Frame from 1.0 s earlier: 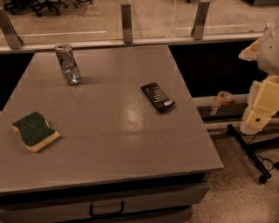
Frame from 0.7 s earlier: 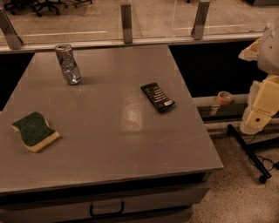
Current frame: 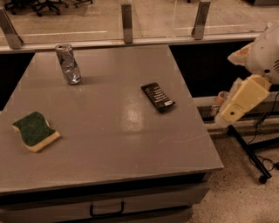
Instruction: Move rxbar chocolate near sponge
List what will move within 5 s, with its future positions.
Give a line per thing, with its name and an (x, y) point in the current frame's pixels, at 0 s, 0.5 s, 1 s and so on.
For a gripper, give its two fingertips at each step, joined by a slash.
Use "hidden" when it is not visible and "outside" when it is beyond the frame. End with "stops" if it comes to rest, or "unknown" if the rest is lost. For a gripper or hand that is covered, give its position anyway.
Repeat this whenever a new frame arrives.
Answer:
black rxbar chocolate bar: (158, 97) (158, 97) (158, 97) (158, 97) (158, 97) (158, 97) (158, 97) (158, 97) (157, 96) (148, 97) (137, 94)
robot gripper: (220, 123)/(229, 58) (195, 123)/(216, 67) (176, 127)/(202, 75) (172, 122)/(201, 70) (164, 124)/(195, 74) (159, 122)/(189, 80) (155, 115)/(183, 83) (154, 111)/(172, 90) (153, 108)/(166, 93) (148, 104)/(155, 93) (138, 97)/(143, 89)

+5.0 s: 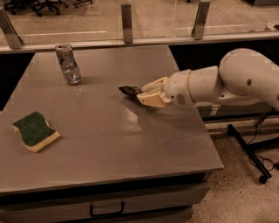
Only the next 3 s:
black rxbar chocolate bar: (137, 94) (116, 104) (96, 115) (85, 122) (82, 132) stops
robot gripper: (138, 97)/(143, 89) (116, 105)/(117, 99) (97, 112)/(98, 107) (86, 121)/(86, 110) (78, 136)/(77, 112) (94, 146)/(89, 95) (116, 130)/(116, 79)

